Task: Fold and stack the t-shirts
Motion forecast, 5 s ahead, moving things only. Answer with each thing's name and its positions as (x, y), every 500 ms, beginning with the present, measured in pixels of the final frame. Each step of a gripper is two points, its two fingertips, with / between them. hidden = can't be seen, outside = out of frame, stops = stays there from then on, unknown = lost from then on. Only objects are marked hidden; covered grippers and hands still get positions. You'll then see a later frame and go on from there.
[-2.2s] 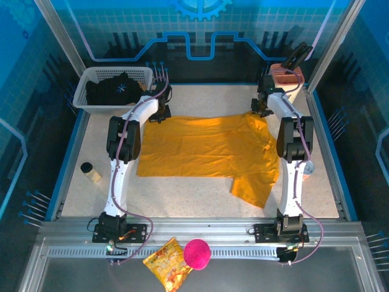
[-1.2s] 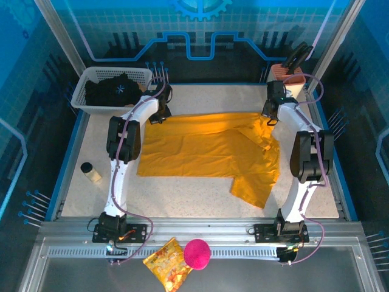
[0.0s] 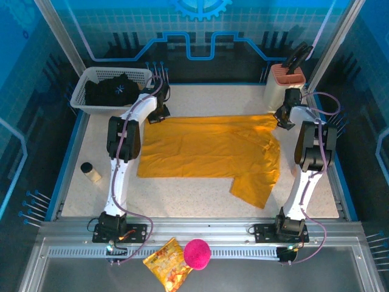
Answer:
robot's left gripper: (157, 121)/(157, 121) (159, 118)/(164, 117) (154, 100)/(167, 94) (161, 97)/(176, 93) (160, 97)/(176, 92) (160, 96)/(176, 92) (160, 96)/(176, 92) (160, 96)/(176, 92) (160, 96)/(176, 93) (160, 100)/(176, 97) (159, 100)/(176, 97)
robot's right gripper: (281, 119)/(283, 122) (278, 114)/(287, 121) (249, 129)/(259, 134) (243, 136)/(248, 140) (243, 136)/(247, 139) (242, 131)/(248, 135) (241, 130)/(248, 134) (241, 128)/(248, 133) (244, 130)/(244, 130) (236, 136)/(236, 137) (231, 137)/(234, 140)

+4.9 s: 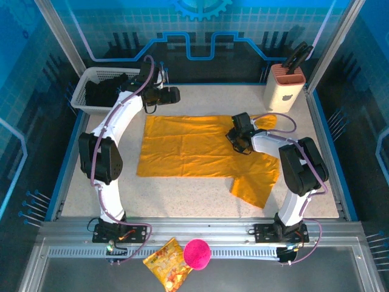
robot's left gripper: (159, 100)/(176, 98) (152, 112)/(169, 108) (140, 172)/(149, 166) (131, 175)/(139, 170) (135, 177)/(142, 172) (138, 176)/(139, 176) (142, 168)/(142, 168) (146, 161)/(146, 161) (146, 159)/(146, 159) (148, 157)/(148, 157) (148, 156)/(148, 156)
robot's right gripper: (232, 138)/(233, 139) (230, 130)/(235, 136) (254, 118)/(263, 122) (263, 123)/(273, 126) (264, 124)/(273, 127) (261, 124)/(271, 127) (247, 137)/(259, 128) (268, 204)/(264, 190) (266, 218)/(260, 208) (264, 213)/(260, 204) (260, 205)/(260, 205)

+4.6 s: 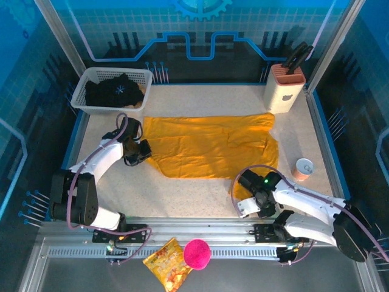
robot's left gripper: (148, 157)/(148, 157) (148, 157)/(148, 156) (147, 160)/(147, 160) (140, 161)/(141, 161) (138, 149)/(138, 149) (141, 138)/(142, 138) (138, 144)/(148, 137) (133, 142)/(150, 131) (132, 133)/(150, 122) (131, 135)/(149, 125) (131, 137)/(150, 128)
robot's right gripper: (263, 213)/(260, 204) (261, 204)/(261, 203) (267, 206)/(267, 206) (266, 187)/(266, 186) (263, 148)/(263, 148) (259, 126)/(259, 126) (257, 128)/(258, 128) (258, 124)/(266, 121) (247, 153)/(256, 156) (242, 150)/(247, 152) (237, 131)/(238, 132)

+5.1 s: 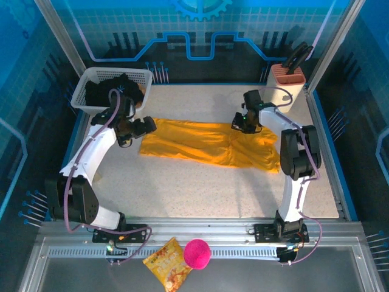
orange t-shirt: (213, 145) (213, 145) (212, 144) (204, 137) (197, 130) (197, 130) (197, 130) (198, 133) (201, 139) (204, 145) (207, 146)
robot's left gripper: (132, 138)/(152, 129) (160, 126)/(165, 125) (167, 131)/(167, 131) (157, 149)/(158, 149) (156, 134)/(162, 134) (159, 137)/(165, 136) (159, 140)/(165, 139) (160, 148)/(166, 148) (165, 156)/(171, 155) (193, 177)/(199, 175) (195, 179)/(202, 176)
robot's right gripper: (233, 129)/(237, 130) (234, 131)/(239, 134) (251, 152)/(255, 154) (242, 138)/(245, 139) (237, 119)/(240, 120) (225, 138)/(225, 139) (221, 132)/(221, 132) (234, 130)/(234, 130) (231, 119)/(231, 119) (223, 111)/(224, 111) (220, 109)/(220, 109)

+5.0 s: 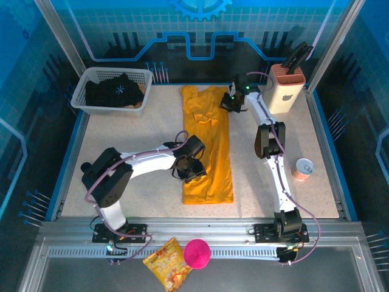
robot's left gripper: (195, 179)/(202, 176) (169, 152)/(183, 148) (157, 152)/(178, 150) (157, 145)/(176, 148) (181, 152)/(184, 180) (183, 194)/(175, 215) (188, 193)/(180, 211) (190, 191)/(181, 210) (189, 194)/(180, 211) (191, 193)/(184, 207) (189, 198)/(185, 205)
robot's right gripper: (220, 109)/(220, 109) (231, 129)/(232, 129) (228, 183)/(228, 183) (234, 185)/(235, 185) (230, 165)/(239, 151) (238, 215)/(233, 200) (231, 214)/(227, 201) (231, 207)/(229, 194) (233, 209)/(232, 198) (233, 208)/(232, 199) (229, 203)/(229, 191)

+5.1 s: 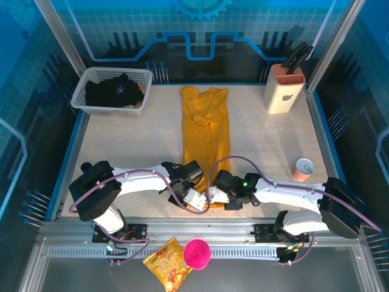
orange t-shirt: (206, 148) (207, 147) (207, 146) (207, 137) (207, 130) stops
robot's left gripper: (189, 198)/(185, 204) (188, 198)/(185, 203) (186, 199)/(185, 199) (193, 157)/(193, 158) (188, 135)/(188, 135) (188, 132)/(189, 135) (186, 115)/(193, 134) (156, 84)/(178, 102) (184, 144)/(185, 164) (191, 153)/(187, 170) (193, 153)/(190, 168)
robot's right gripper: (229, 204)/(228, 192) (229, 209)/(228, 199) (228, 202)/(228, 201) (228, 161)/(228, 161) (226, 135)/(226, 135) (226, 133)/(226, 133) (223, 130)/(231, 122) (230, 121)/(246, 104) (229, 167)/(229, 147) (226, 171)/(224, 156) (225, 168)/(224, 156)

